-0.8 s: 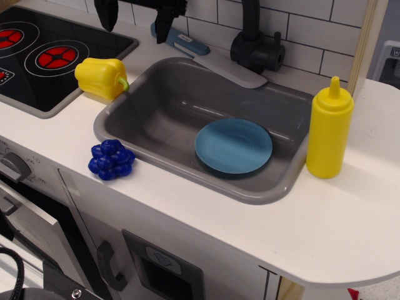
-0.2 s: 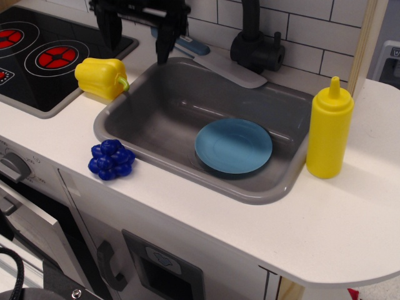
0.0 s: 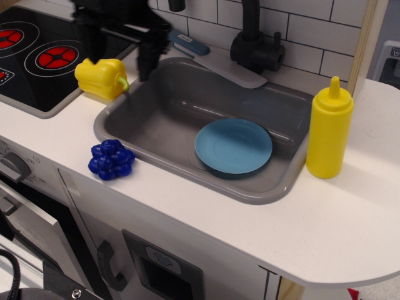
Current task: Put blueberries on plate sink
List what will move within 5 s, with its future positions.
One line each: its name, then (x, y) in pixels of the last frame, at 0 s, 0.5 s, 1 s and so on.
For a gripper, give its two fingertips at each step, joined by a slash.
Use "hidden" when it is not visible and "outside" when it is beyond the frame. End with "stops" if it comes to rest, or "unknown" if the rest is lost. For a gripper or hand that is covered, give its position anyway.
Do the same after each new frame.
blue toy blueberry cluster: (111, 160) (111, 160) (111, 160) (111, 160) (110, 160) (110, 159) (119, 144) (131, 124) (143, 104) (162, 104) (186, 117)
black robot gripper: (94, 62)/(143, 81) (77, 97)/(122, 118) (68, 134)/(112, 159) (85, 145)/(126, 166) (84, 146)/(126, 167) (82, 147)/(125, 168) (94, 134)/(135, 152) (108, 117)/(147, 130) (123, 100)/(159, 109) (144, 100)/(181, 107) (168, 112)/(208, 120)

